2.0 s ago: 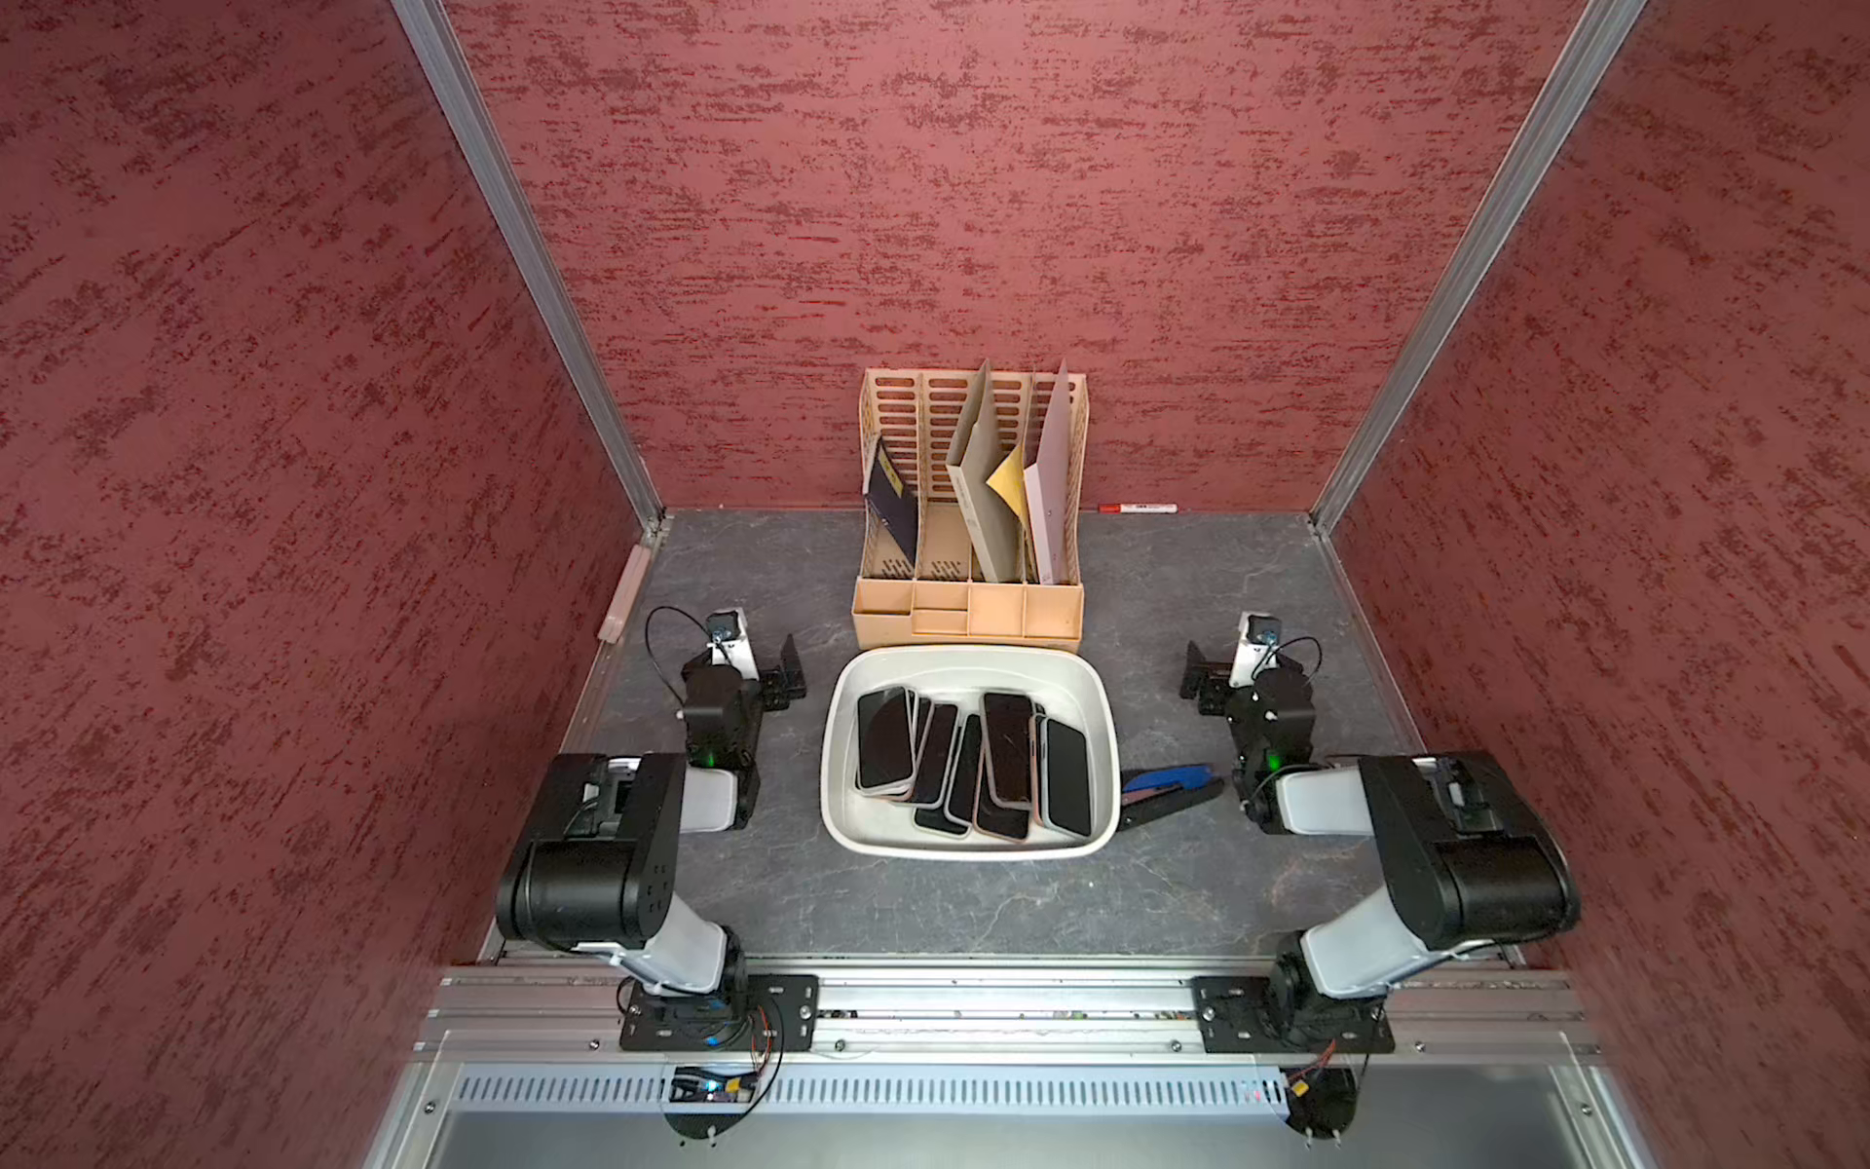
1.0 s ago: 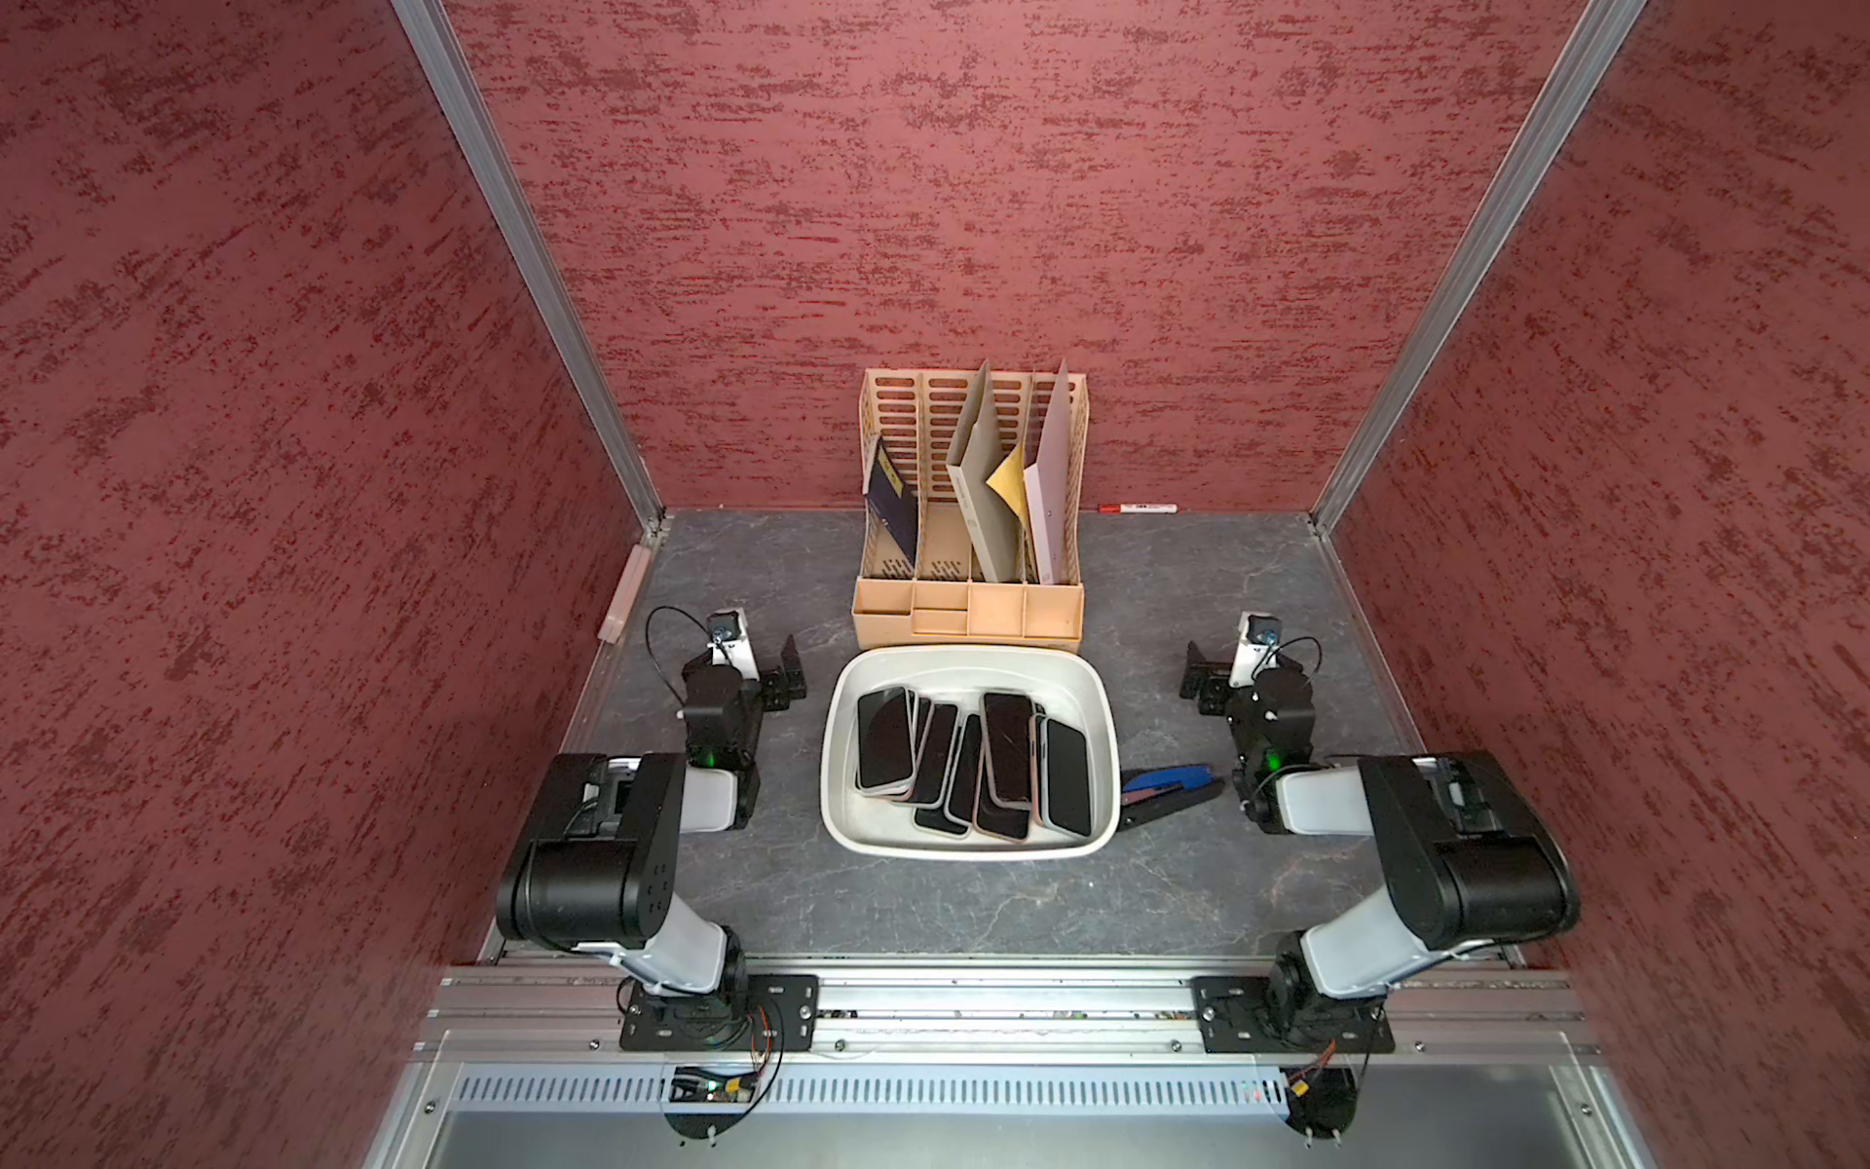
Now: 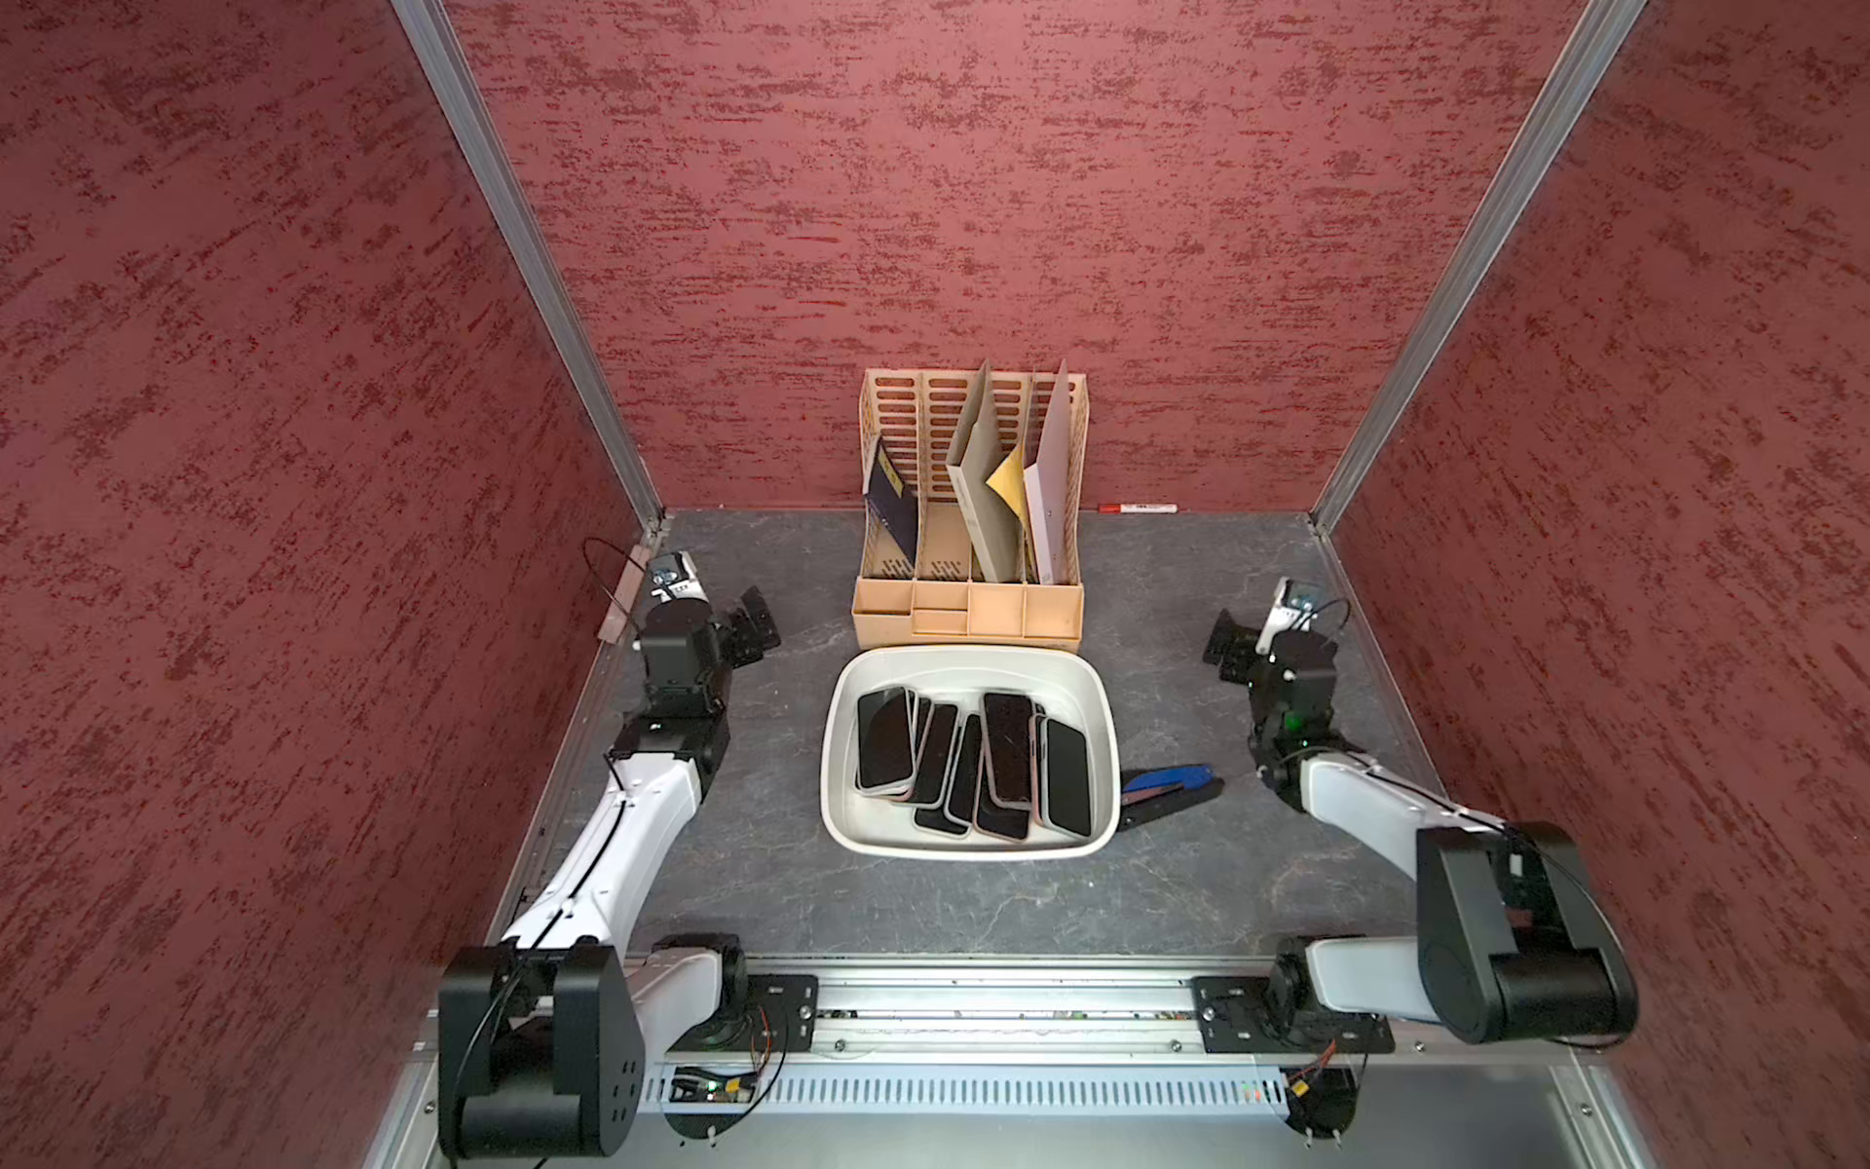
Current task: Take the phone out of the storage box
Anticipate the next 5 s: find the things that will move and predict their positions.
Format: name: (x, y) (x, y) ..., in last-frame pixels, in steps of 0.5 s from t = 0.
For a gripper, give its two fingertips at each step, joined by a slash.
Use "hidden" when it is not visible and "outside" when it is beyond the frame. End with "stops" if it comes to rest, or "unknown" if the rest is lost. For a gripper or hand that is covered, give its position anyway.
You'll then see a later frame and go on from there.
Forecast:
robot's left gripper: (680, 616)/(755, 591) (775, 660)/(845, 638) (829, 717)/(901, 704) (881, 736)/(949, 729) (899, 736)/(964, 729) (948, 732)/(1000, 721) (986, 712)/(1023, 704) (979, 721)/(1016, 714) (987, 725)/(1012, 721) (1020, 710)/(1028, 708) (1029, 711)/(1038, 709)
robot's right gripper: (1227, 611)/(1300, 629) (1181, 603)/(1245, 626) (1098, 684)/(1166, 699) (1055, 746)/(1126, 750) (1051, 758)/(1112, 761) (1050, 767)/(1107, 769) stops

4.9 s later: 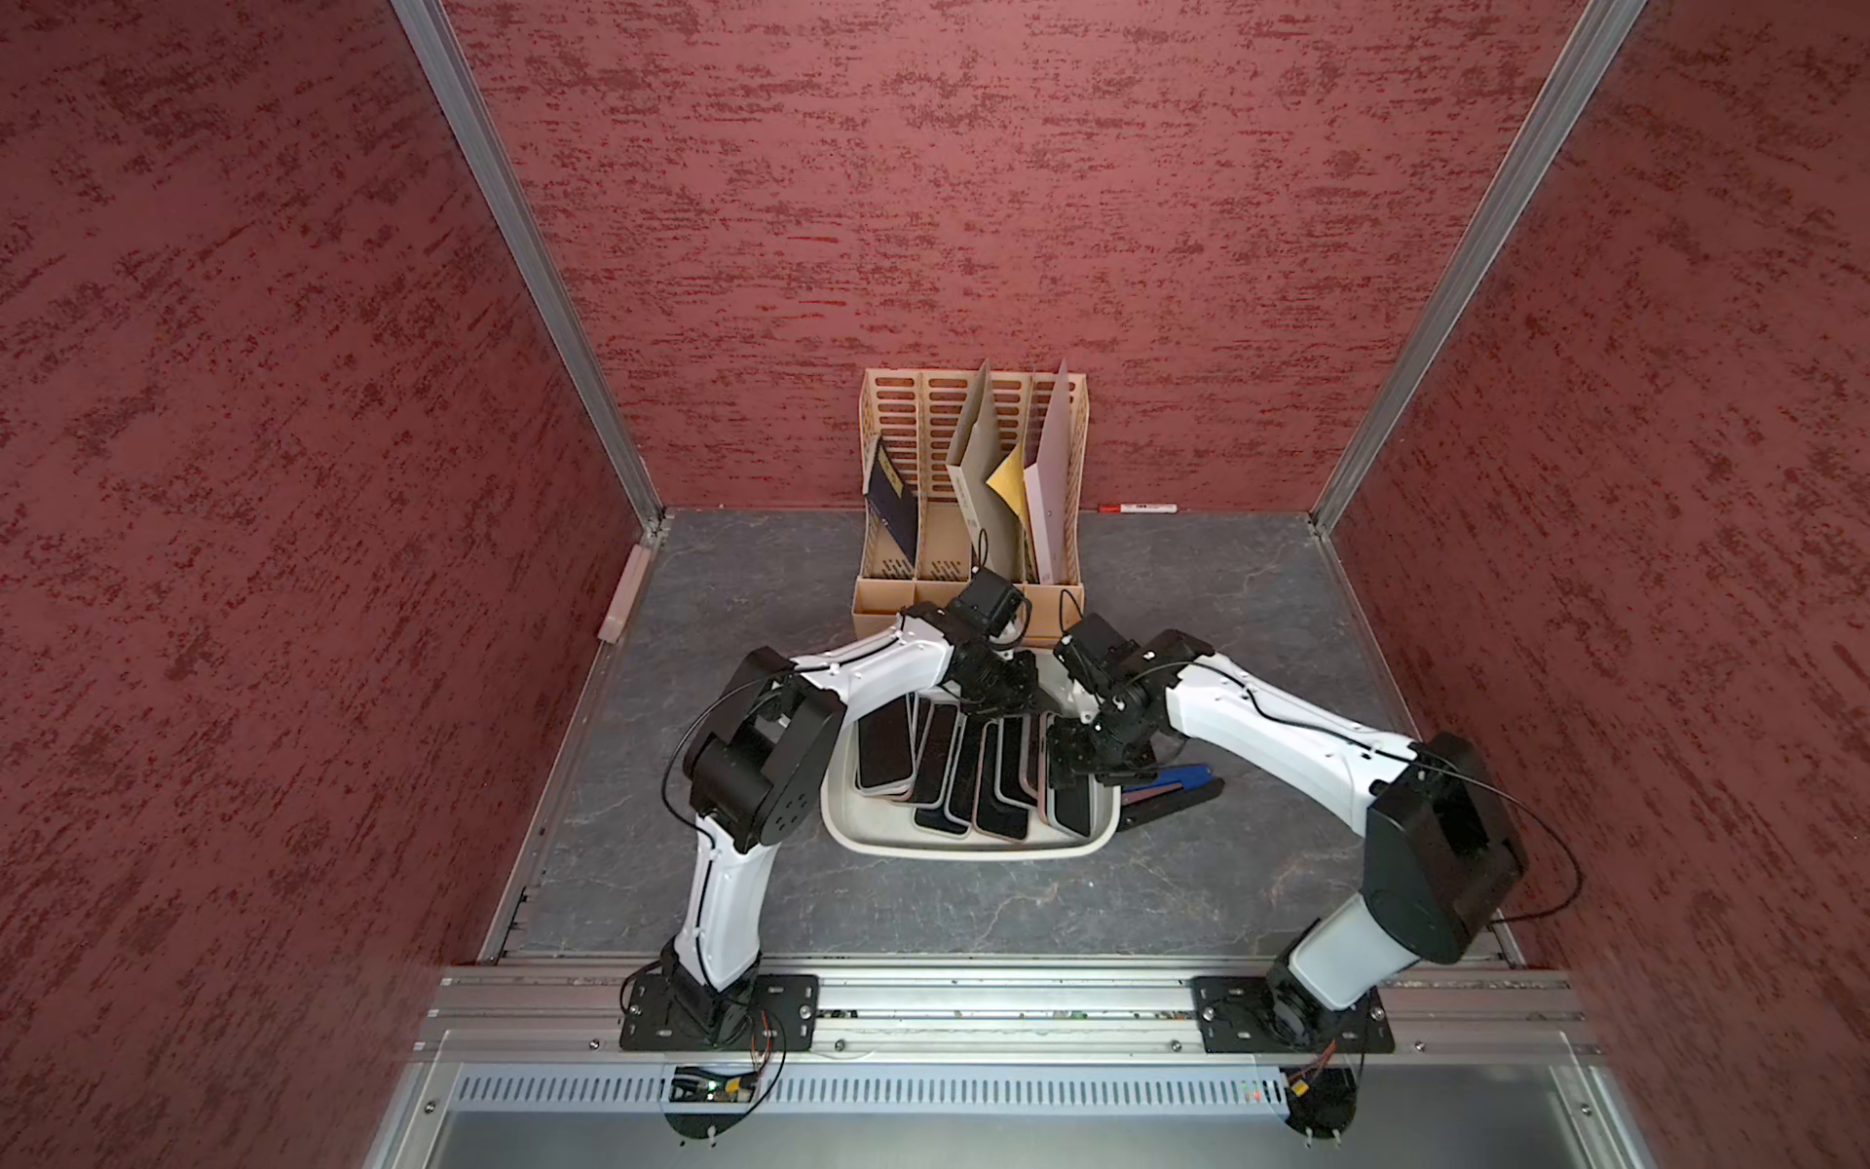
black phone with pink rim: (1017, 745) (1005, 739) (971, 722) (872, 729) (802, 733) stops
robot's left gripper: (1029, 711)/(1037, 709) (1013, 703)/(1022, 701) (959, 683)/(968, 680) (856, 677)/(864, 673) (752, 711)/(761, 706) (763, 712)/(771, 708) (794, 686)/(800, 683) (791, 697)/(803, 690) (777, 712)/(801, 698) (713, 674)/(768, 641) (830, 692)/(898, 676)
robot's right gripper: (1053, 783)/(1106, 781) (1054, 768)/(1112, 766) (1040, 725)/(1104, 731) (1031, 698)/(1082, 712) (1026, 701)/(1075, 716) (1040, 714)/(1094, 730) (1056, 719)/(1114, 736) (1067, 726)/(1127, 748) (1070, 732)/(1131, 754) (1060, 729)/(1121, 747) (1044, 720)/(1103, 733)

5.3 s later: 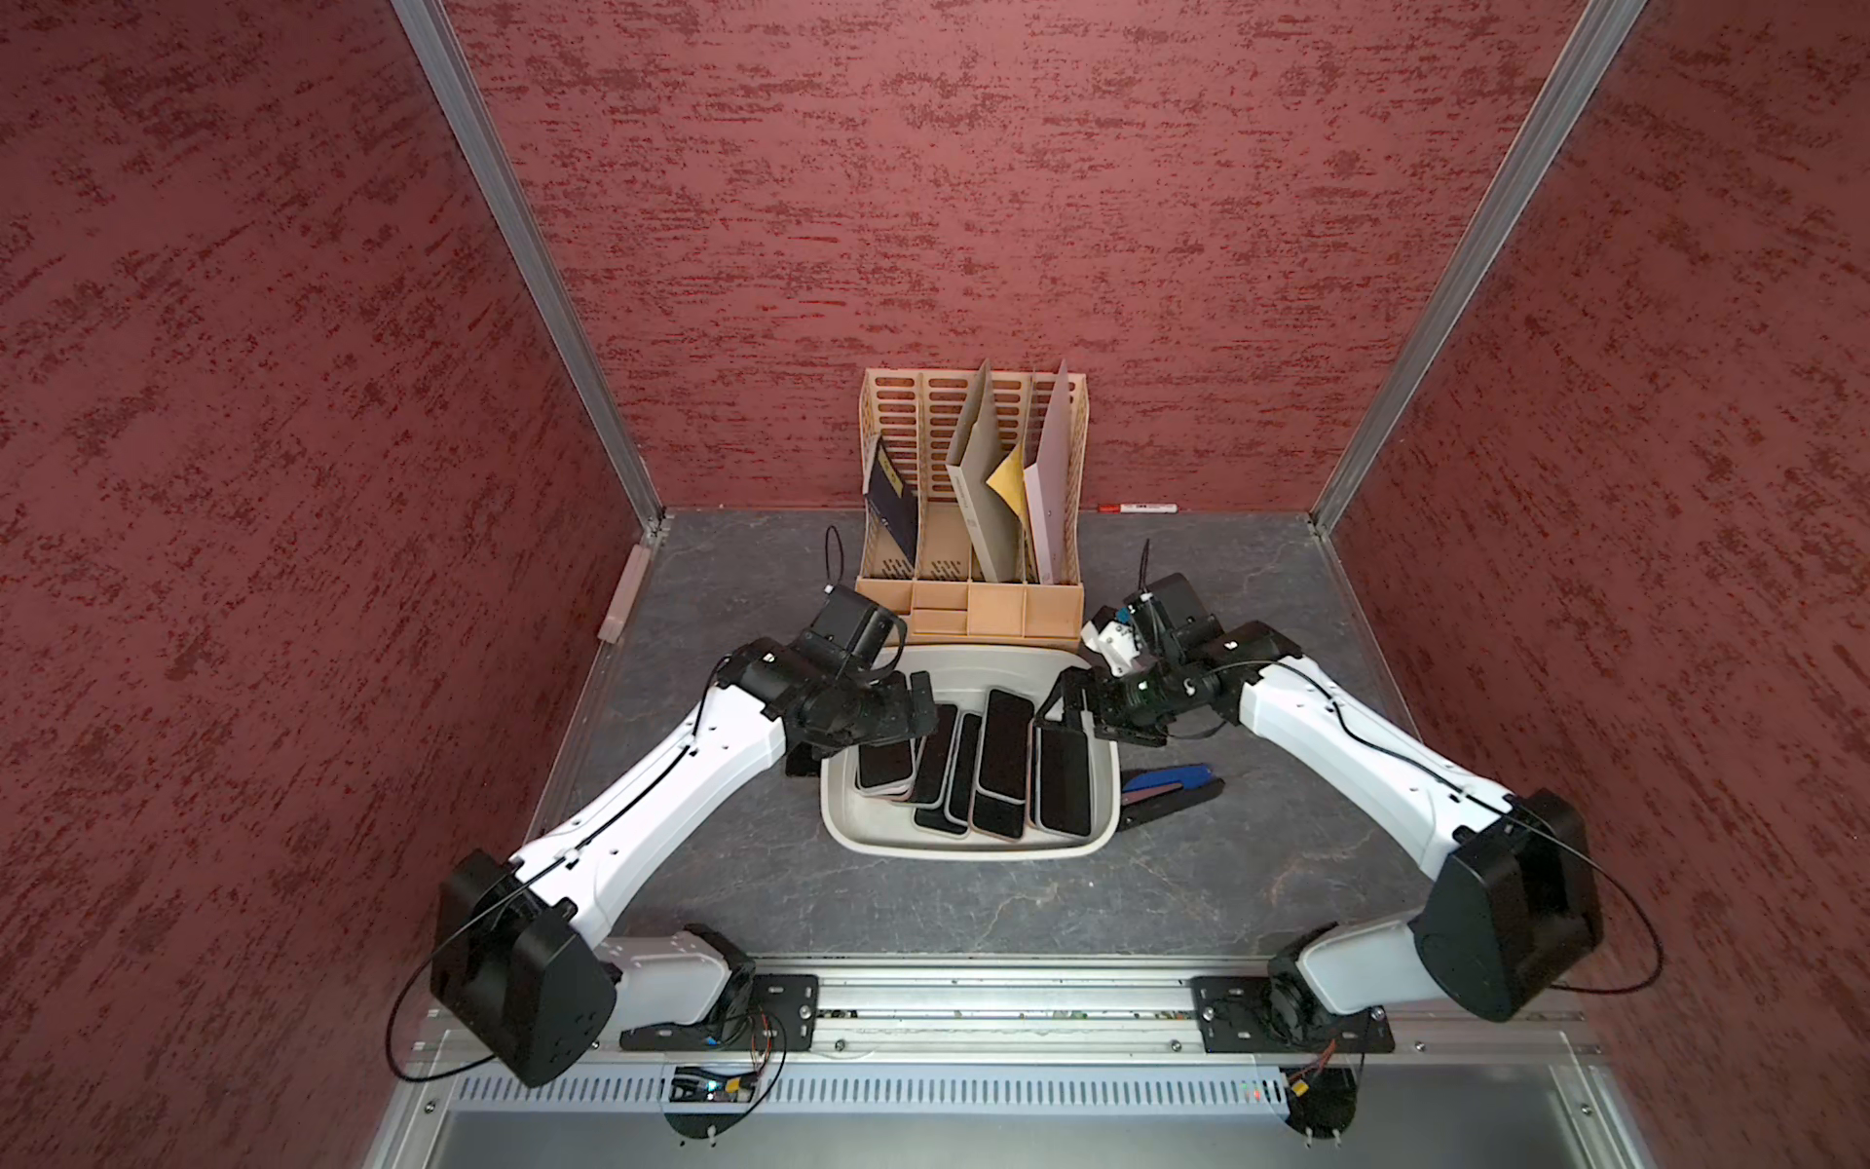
robot's left gripper: (859, 733)/(934, 716) (872, 756)/(946, 732) (871, 766)/(944, 742) (863, 775)/(935, 752) (858, 770)/(928, 748) (856, 766)/(926, 748) (850, 756)/(921, 741) (858, 757)/(925, 743) (867, 754)/(923, 743) (871, 754)/(927, 741) (881, 742)/(938, 727)

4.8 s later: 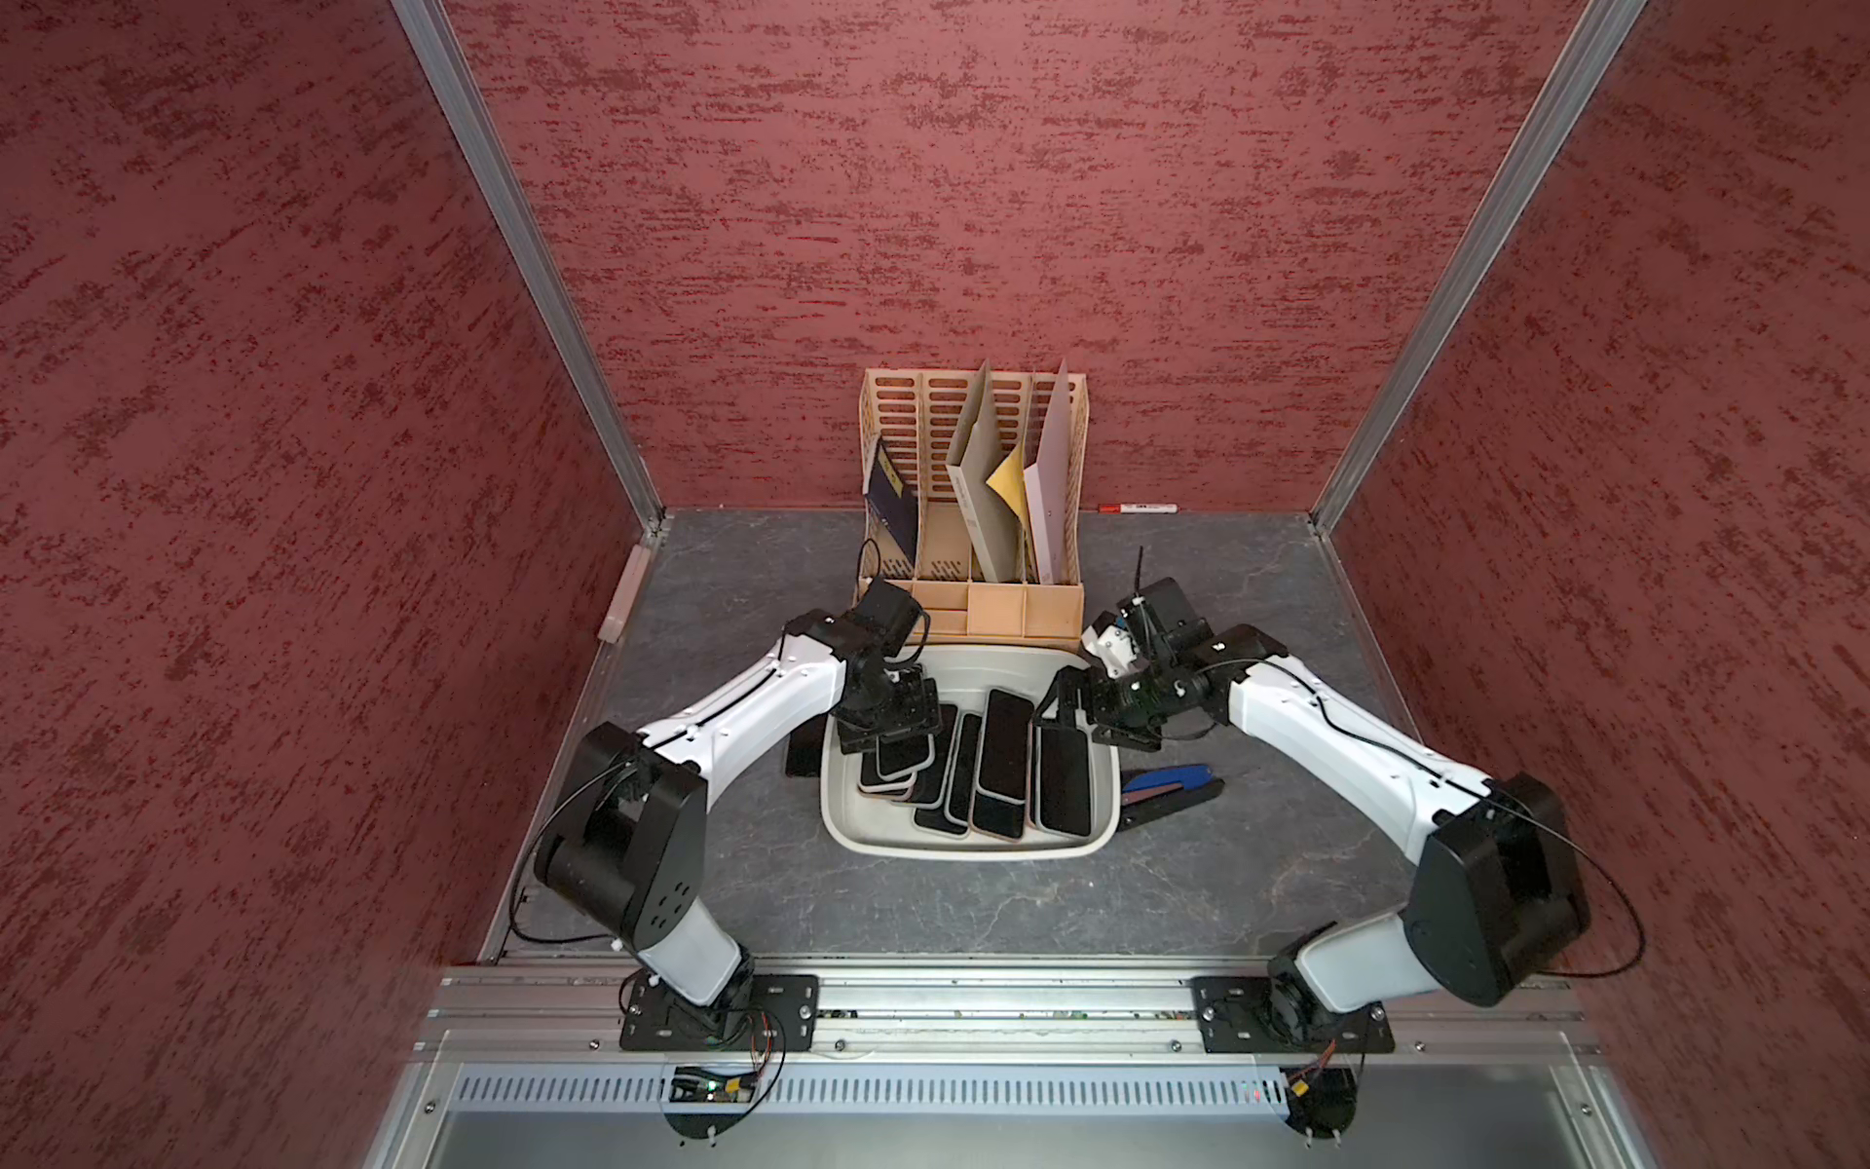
black phone with silver rim: (897, 725) (927, 711) (970, 705) (980, 707) (982, 707) (999, 713) (1151, 681) (1151, 685) (1148, 689) (1141, 694) (1137, 710)
robot's left gripper: (879, 744)/(936, 729) (906, 732)/(962, 722) (953, 720)/(1006, 721) (960, 724)/(1013, 728) (962, 725)/(1016, 729) (958, 705)/(1019, 703) (903, 708)/(962, 709) (894, 718)/(953, 727) (896, 719)/(956, 728) (886, 724)/(952, 725) (868, 742)/(940, 734)
robot's right gripper: (1035, 719)/(1094, 737) (1017, 678)/(1069, 704) (1009, 637)/(1050, 664) (985, 661)/(1014, 677) (988, 670)/(1000, 676) (1011, 673)/(1017, 676) (1162, 645)/(1170, 647) (1171, 653)/(1179, 654) (1143, 650)/(1150, 652) (1145, 654)/(1153, 658) (1134, 678)/(1169, 693)

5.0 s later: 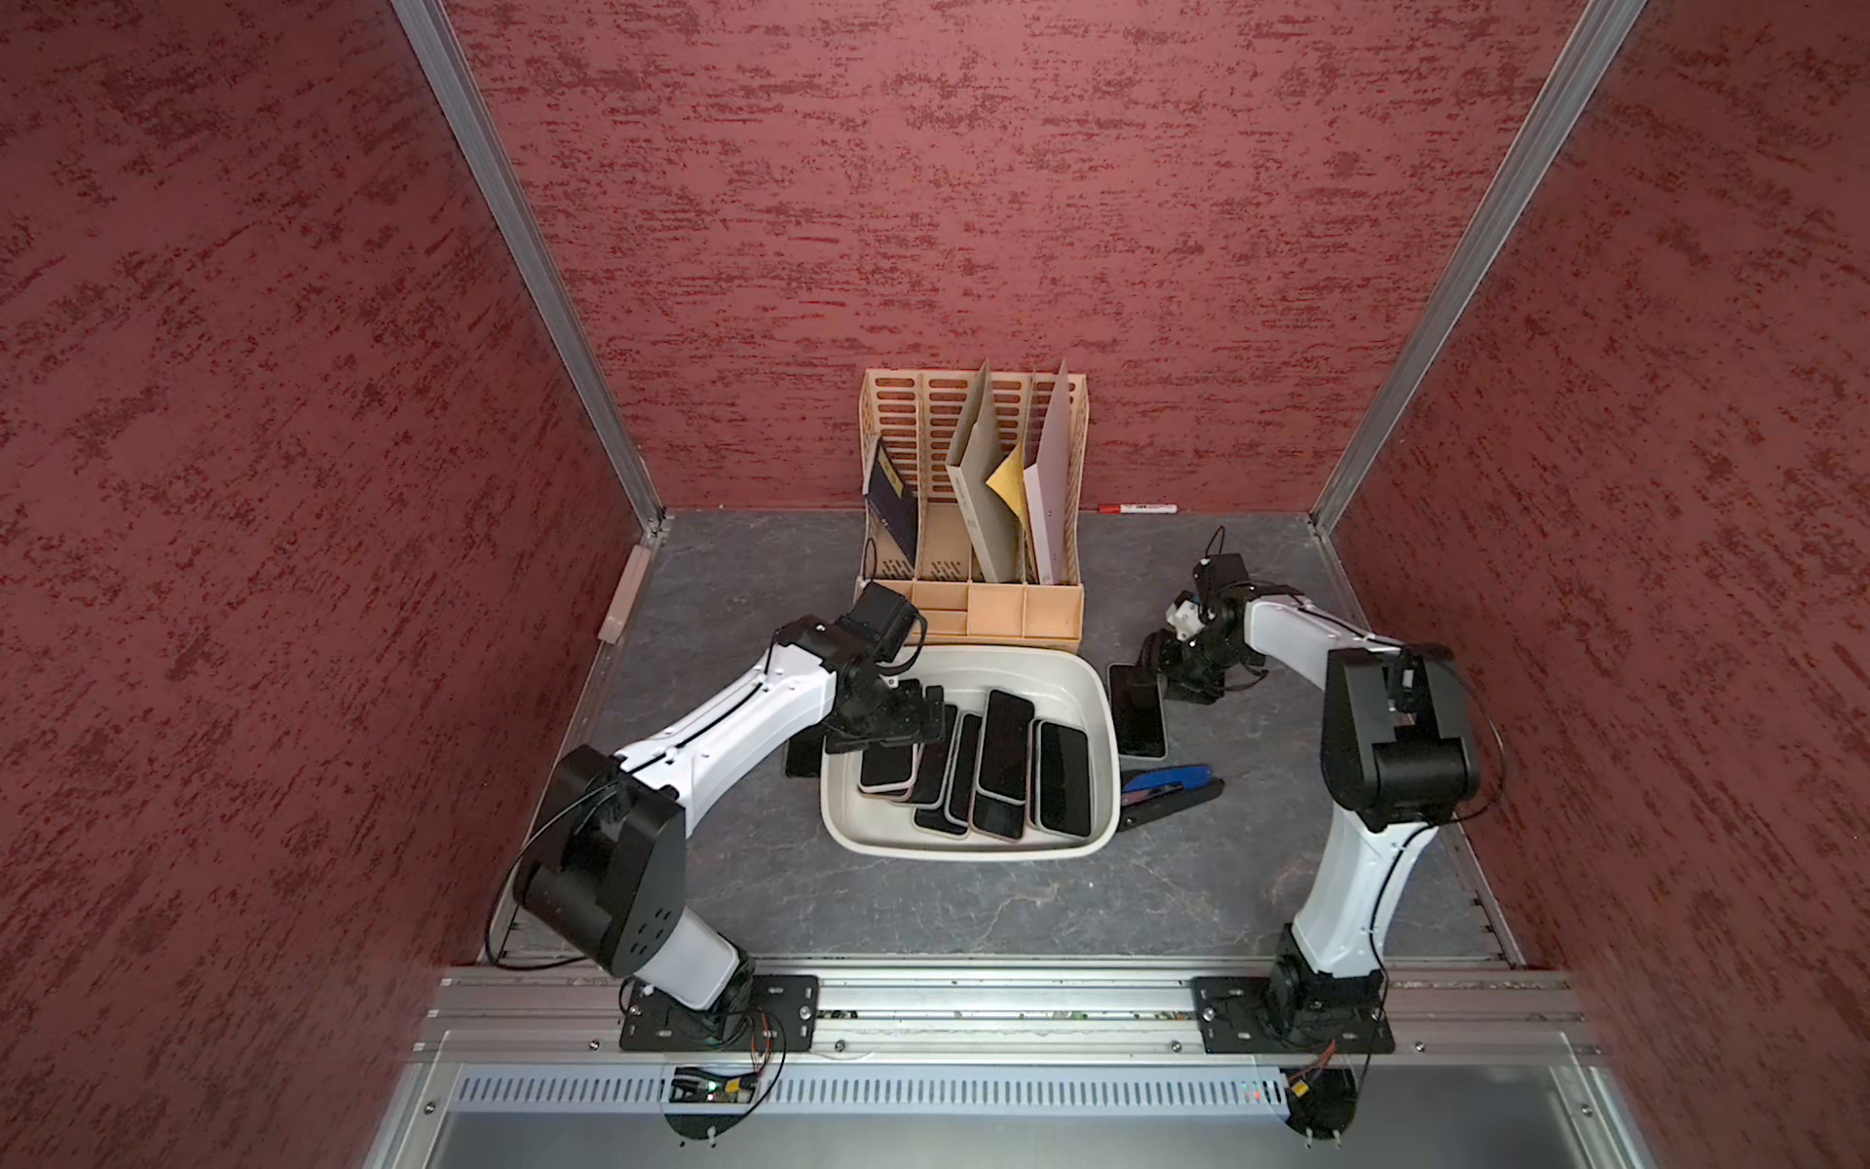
black phone with white rim: (888, 742) (888, 742) (888, 742) (891, 741) (895, 739) (897, 736) (915, 719) (944, 698) (973, 692) (999, 685) (1026, 669)
robot's left gripper: (868, 742)/(940, 734) (860, 752)/(932, 745) (853, 747)/(924, 739) (863, 743)/(927, 735) (868, 746)/(936, 736) (874, 744)/(929, 736) (893, 733)/(947, 716) (925, 714)/(978, 693) (963, 716)/(1017, 695) (979, 705)/(1032, 682) (989, 697)/(1055, 668)
robot's right gripper: (1134, 678)/(1169, 693) (1153, 653)/(1211, 677) (1161, 659)/(1217, 686) (1161, 669)/(1217, 700) (1160, 670)/(1216, 702) (1160, 671)/(1215, 705) (1116, 668)/(1166, 700) (1038, 712)/(1084, 727) (999, 717)/(1039, 729) (1001, 726)/(1022, 732) (1024, 710)/(1031, 712)

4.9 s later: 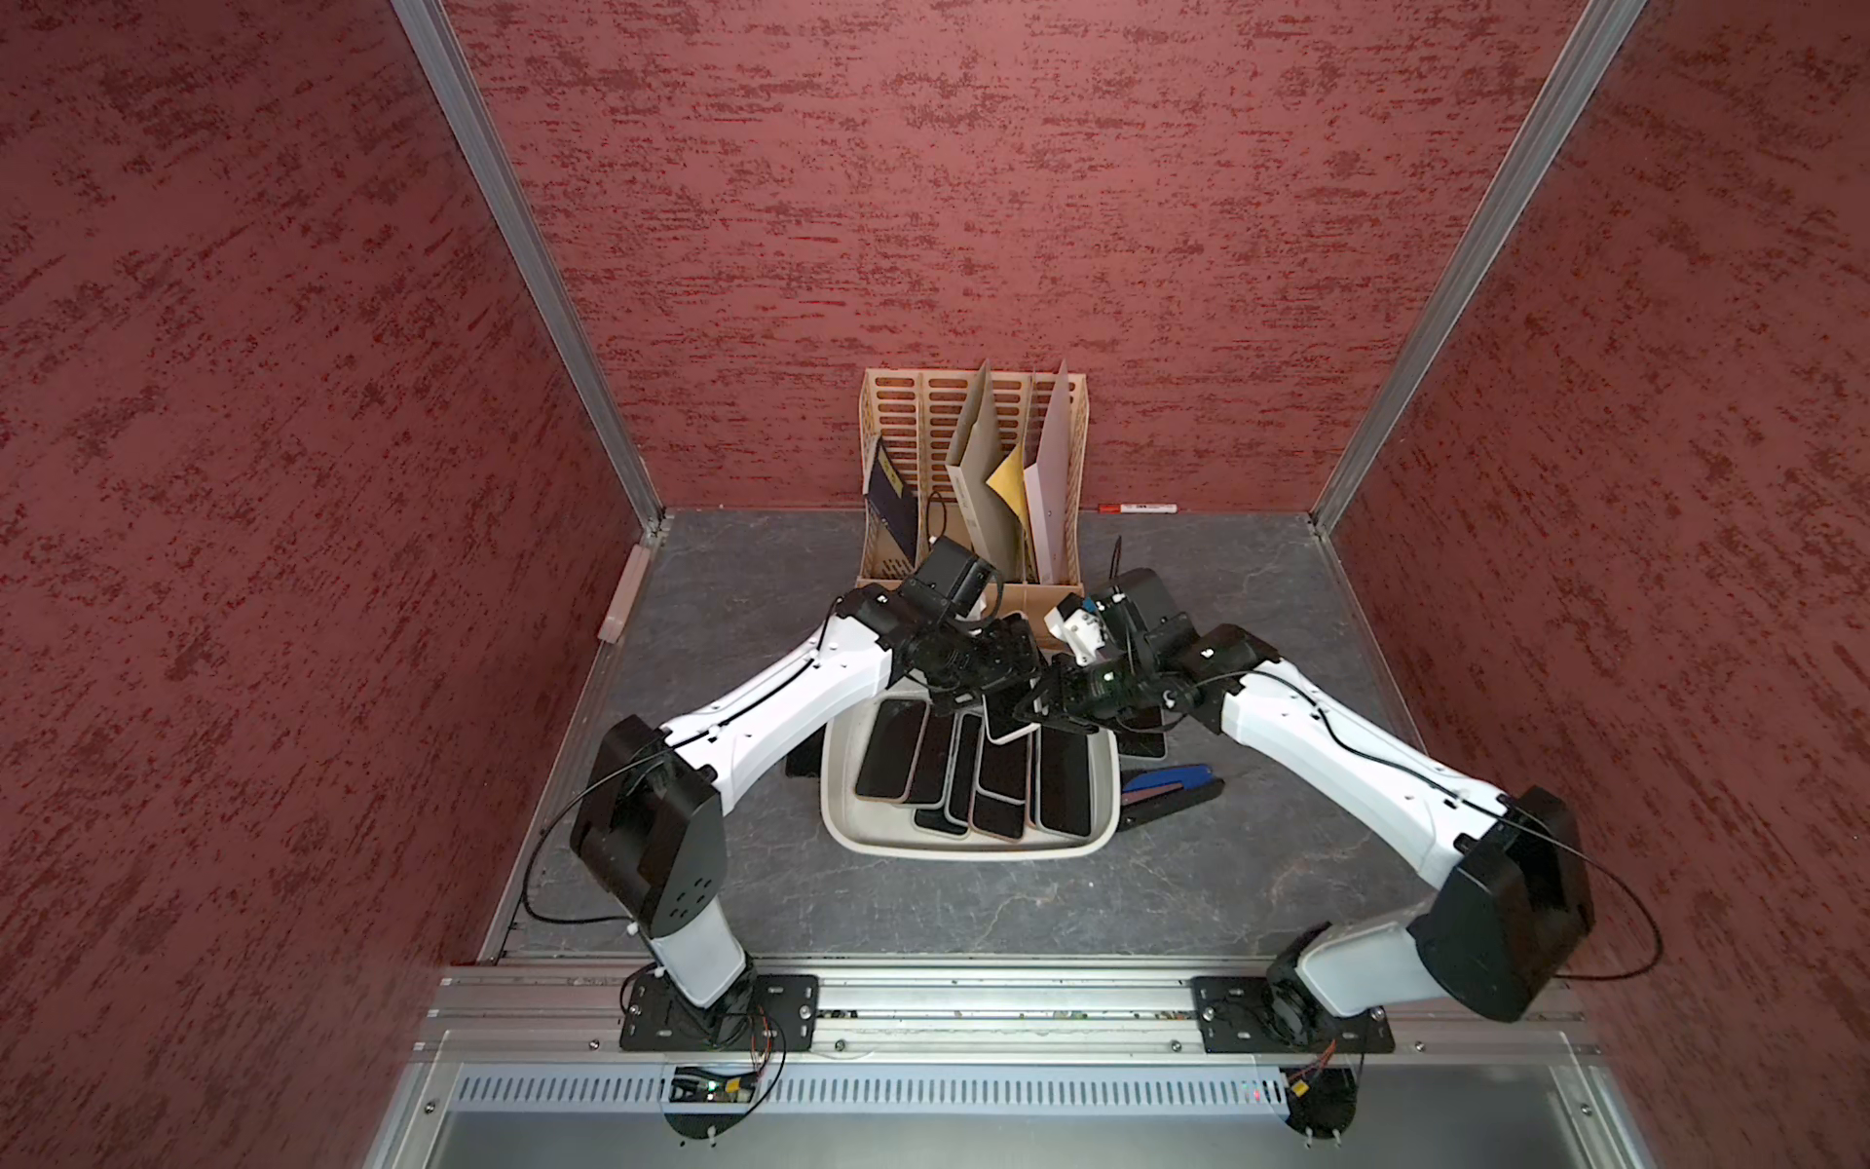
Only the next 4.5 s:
black phone with white rim: (1008, 678) (1099, 631) (1140, 642) (1181, 653) (1186, 668) (1187, 683) (1195, 696) stops
robot's left gripper: (985, 699)/(1048, 671) (955, 657)/(1017, 627) (905, 693)/(973, 677) (887, 706)/(952, 693) (887, 715)/(952, 704) (890, 737)/(958, 735) (870, 729)/(941, 735) (866, 733)/(936, 740) (873, 740)/(940, 747) (901, 744)/(960, 749)
robot's right gripper: (1018, 712)/(1025, 714) (1103, 675)/(1110, 677) (1186, 669)/(1194, 673) (1192, 679)/(1200, 682) (1187, 705)/(1194, 708) (1181, 717)/(1200, 725) (1172, 722)/(1228, 743) (1180, 667)/(1243, 696) (1182, 666)/(1244, 696) (1177, 686)/(1238, 719)

